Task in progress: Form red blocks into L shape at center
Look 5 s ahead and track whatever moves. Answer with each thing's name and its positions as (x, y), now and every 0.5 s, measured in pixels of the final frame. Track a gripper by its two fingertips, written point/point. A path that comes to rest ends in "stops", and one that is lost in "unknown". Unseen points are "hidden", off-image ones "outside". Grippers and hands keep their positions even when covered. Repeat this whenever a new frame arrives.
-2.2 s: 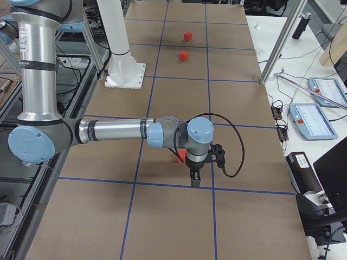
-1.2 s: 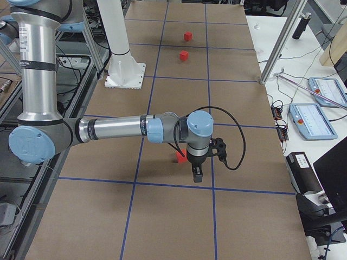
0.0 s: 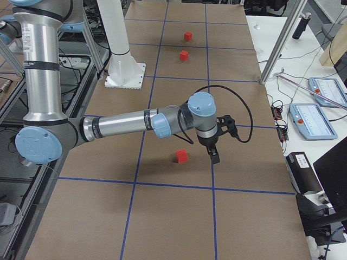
red cube: (182, 156) (182, 156) (182, 156) (182, 156) (182, 156) (182, 157) (190, 143) (196, 121) (194, 88) (187, 79) (182, 75)
robot's right gripper: (208, 144)/(215, 161) (196, 135)/(203, 151) (184, 139)/(189, 155) (180, 142)/(184, 157) (180, 147)/(184, 161) (180, 151)/(184, 161) (187, 142)/(190, 150) (198, 110)/(199, 117) (194, 82)/(194, 87) (187, 71)/(186, 76) (182, 72)/(181, 76)

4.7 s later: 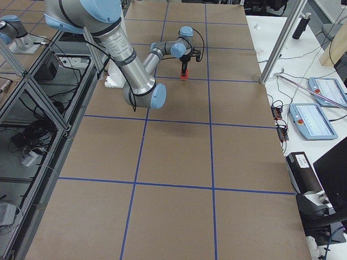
robot's left gripper: outside outside outside outside outside outside (207, 10)/(202, 13) (198, 34)/(193, 38) (189, 47)/(183, 52) (186, 51)/(181, 56) (187, 52)/(181, 57)
robot's right gripper: (185, 71)/(184, 76) (181, 72)/(180, 77) (180, 72)/(179, 77) (180, 72)/(179, 77) (180, 69)/(179, 77) (187, 64)/(185, 73) (202, 70)/(203, 81) (214, 97)/(217, 109) (211, 114)/(216, 128) (210, 117)/(215, 131) (210, 118)/(215, 131)

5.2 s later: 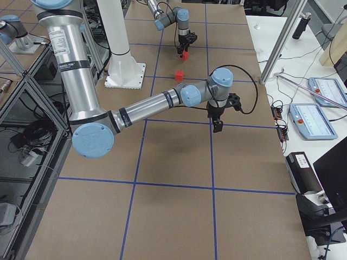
red cube: (184, 55) (182, 56) (185, 60) (189, 68) (191, 73) (189, 75) stops
robot's left gripper: (186, 53)/(181, 58) (184, 54)/(181, 57) (187, 56)/(185, 60) (192, 66)/(191, 70) (191, 72)/(190, 76) (190, 73)/(189, 77) stops

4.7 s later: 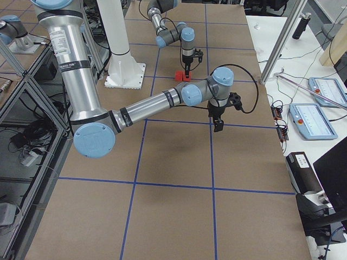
robot's left gripper: (188, 74)/(187, 78) (188, 74)/(187, 78) (187, 74)/(187, 78) (187, 74)/(186, 78) (187, 74)/(186, 78) (187, 74)/(186, 78) (187, 72)/(186, 79) (186, 66)/(183, 74) (187, 48)/(182, 54) (194, 32)/(188, 37) (191, 25)/(185, 30)

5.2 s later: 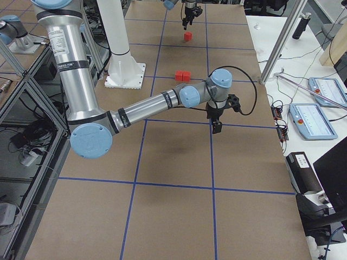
red cube: (188, 36) (188, 36) (188, 36) (188, 36) (188, 36) (188, 36) (189, 37) (194, 38) (199, 39) (202, 41) (202, 46)
robot's left gripper: (191, 26)/(185, 31) (192, 30)/(187, 34) (191, 31)/(187, 35) (190, 33)/(186, 36) (189, 33)/(185, 37) (188, 34)/(185, 37) (189, 35)/(186, 37) (194, 38)/(190, 40) (202, 37)/(197, 39) (204, 39)/(198, 40) (205, 46)/(198, 46)
robot's right gripper: (209, 119)/(214, 133) (209, 119)/(214, 132) (209, 119)/(214, 133) (209, 119)/(214, 132) (209, 119)/(214, 132) (209, 119)/(214, 133) (210, 119)/(215, 133) (210, 121)/(215, 135) (210, 122)/(215, 136) (209, 123)/(215, 137) (209, 126)/(213, 140)

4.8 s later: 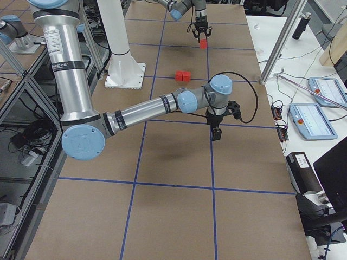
red cube: (203, 44) (198, 51) (192, 59) (187, 66) (186, 68) (184, 69) stops
robot's left gripper: (206, 42)/(200, 43) (198, 55)/(192, 54) (192, 63)/(185, 63) (190, 65)/(183, 65) (188, 67)/(181, 66) (187, 68)/(181, 68) stops

